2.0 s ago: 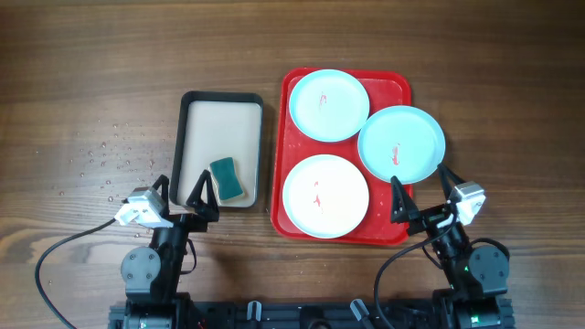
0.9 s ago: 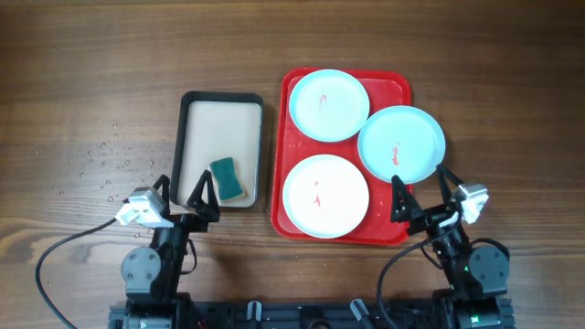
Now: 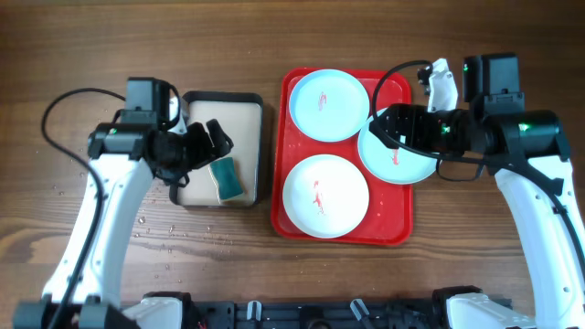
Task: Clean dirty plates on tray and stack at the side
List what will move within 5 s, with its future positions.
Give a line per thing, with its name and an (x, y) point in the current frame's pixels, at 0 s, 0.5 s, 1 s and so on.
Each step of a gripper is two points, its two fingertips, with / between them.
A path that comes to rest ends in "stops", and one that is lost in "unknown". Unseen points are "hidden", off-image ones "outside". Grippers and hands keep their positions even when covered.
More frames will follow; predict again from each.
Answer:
green and yellow sponge: (226, 178) (227, 181) (225, 182) (220, 171) (219, 160) (221, 150) (260, 154) (298, 175) (324, 172) (317, 174) (301, 179)
white plate: (325, 196) (325, 196) (325, 196) (325, 196) (325, 196) (325, 196) (319, 184) (315, 179) stops
robot's left gripper: (193, 164)/(229, 144) (234, 189)/(234, 189) (218, 179)/(220, 179) (209, 163)/(229, 158) (203, 164)/(228, 157) (216, 172)/(216, 172) (257, 145)/(257, 145) (316, 179)/(317, 179) (312, 162)/(312, 162) (290, 190)/(291, 190) (305, 186)/(305, 186)
robot's right gripper: (372, 127)/(405, 130) (376, 127)/(401, 131) (376, 127)/(401, 131) (376, 128)/(401, 132) (376, 129)/(401, 134) (360, 167)/(381, 168) (356, 186)/(356, 187) (353, 186)/(353, 186) stops

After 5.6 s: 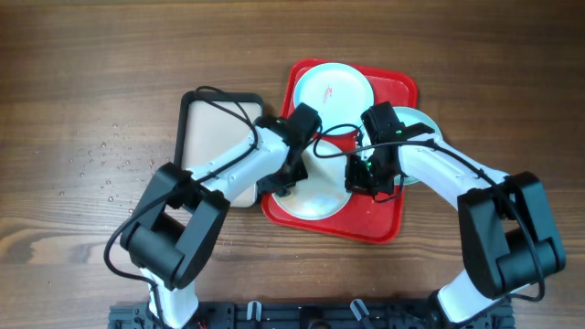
green and yellow sponge: (282, 185) (294, 182) (229, 155) (207, 169) (211, 174) stops
white plate: (312, 179) (313, 178) (310, 181) (326, 165) (337, 149) (340, 142) (340, 142) (340, 142) (339, 148) (398, 154) (479, 153)
robot's left gripper: (282, 186)/(282, 186) (293, 184)/(293, 184) (239, 153)/(239, 153) (200, 170)/(216, 162) (194, 168)/(233, 146) stops
robot's right gripper: (349, 190)/(350, 190) (351, 189)/(351, 189) (348, 189)/(349, 189) (372, 158)/(373, 158) (377, 137)/(377, 137) (376, 133)/(377, 133) (376, 133)/(377, 133) (376, 133)/(377, 133) (374, 136)/(374, 135) (472, 139)/(473, 140) (506, 180)/(509, 184)

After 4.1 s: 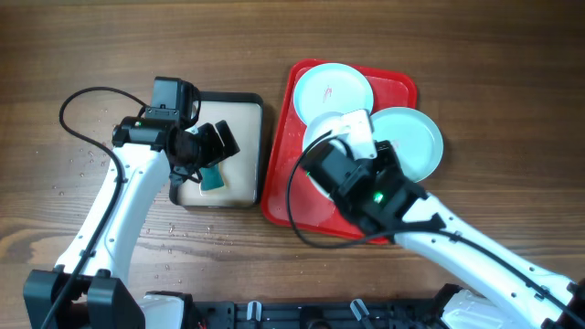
white plate: (338, 155) (419, 154) (478, 153) (473, 157) stops
mint green plate: (400, 146) (398, 147) (396, 147) (392, 151) (360, 171) (327, 187) stops
robot's left gripper: (195, 168)/(233, 147) (195, 168)/(233, 147) (195, 168)/(233, 147) (195, 168)/(233, 146) (195, 168)/(233, 146) (195, 168)/(233, 146) (195, 168)/(233, 146) (197, 177)/(214, 166) (209, 165)/(216, 162) (207, 167)/(211, 165) (211, 178)/(211, 178)
robot's right gripper: (374, 145)/(374, 145) (531, 160)/(532, 160) (495, 171)/(502, 180) (434, 141)/(446, 145) (413, 159)/(413, 159) (364, 178)/(365, 178) (373, 182)/(378, 182) (370, 180)/(378, 179) stops

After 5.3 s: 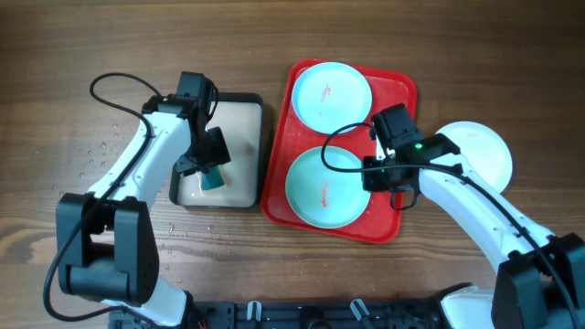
green and yellow sponge: (211, 173) (221, 138) (310, 164) (321, 184) (301, 185) (270, 171) (222, 174) (219, 168) stops
mint green plate: (328, 187) (328, 187) (326, 185) (324, 180) (322, 176) (323, 174) (336, 167) (348, 149) (344, 137) (343, 137) (397, 138)
robot's left gripper: (198, 171)/(219, 164) (214, 143)/(214, 143) (322, 165)/(322, 165) (294, 183)/(294, 183) (312, 193)/(312, 193) (257, 152)/(257, 152) (210, 168)/(228, 160) (190, 168)/(228, 145) stops
robot's right gripper: (369, 179)/(378, 179) (374, 175)/(385, 176) (363, 180)/(363, 180) (359, 181)/(359, 181) (360, 182)/(360, 182) (360, 183)/(361, 183) (380, 165)/(381, 165) (388, 146)/(388, 146) (372, 135)/(373, 134) (372, 134)/(372, 134) (397, 133)/(397, 133)

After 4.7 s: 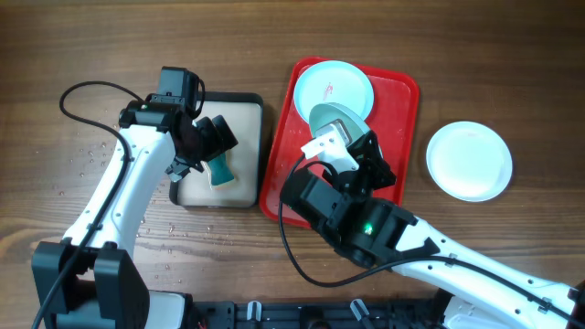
green and yellow sponge: (219, 168) (219, 168) (219, 168) (219, 168) (219, 168) (217, 171) (216, 176) (252, 159) (309, 165) (335, 174) (325, 175)
mint green plate: (343, 136) (444, 139) (467, 150) (470, 160) stops
light blue plate: (334, 96) (334, 96) (334, 96) (336, 103) (344, 150) (336, 179) (333, 184) (333, 184) (330, 179) (328, 173) (327, 173)
robot's left gripper: (190, 168)/(228, 145) (190, 168)/(228, 145) (190, 168)/(228, 145) (190, 168)/(228, 145) (190, 168)/(228, 145) (206, 183)/(227, 171) (200, 175)/(226, 162) (224, 137)/(224, 137) (337, 155)/(337, 155) (291, 161)/(292, 161) (346, 167)/(346, 167)
robot's right gripper: (371, 133)/(372, 133) (473, 150)/(473, 150) (466, 148)/(482, 164) (363, 106)/(379, 109) (391, 147)/(392, 147) (374, 154)/(389, 155) (373, 163)/(394, 164) (367, 164)/(386, 165) (369, 173)/(369, 173) (362, 174)/(363, 174) (368, 176)/(368, 176)

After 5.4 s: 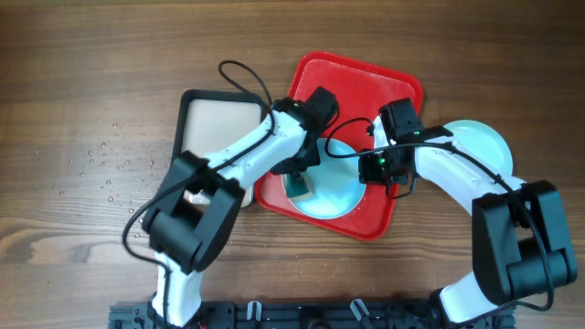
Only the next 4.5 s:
green and yellow sponge: (297, 184) (228, 164) (206, 171) stops
light blue plate: (324, 178) (331, 179) (338, 156) (336, 139) (342, 134) (399, 125) (449, 149) (469, 158) stops
robot's left gripper: (288, 167)/(289, 167) (194, 149)/(194, 149) (189, 156)/(225, 130) stops
robot's right gripper: (364, 177)/(364, 177) (365, 178)/(365, 178) (383, 142)/(383, 141) (363, 128)/(363, 128) (361, 125)/(361, 125) (440, 121)/(441, 121) (474, 167)/(499, 191) (392, 181)/(426, 181) (400, 184)/(449, 165) (398, 178)/(444, 163)

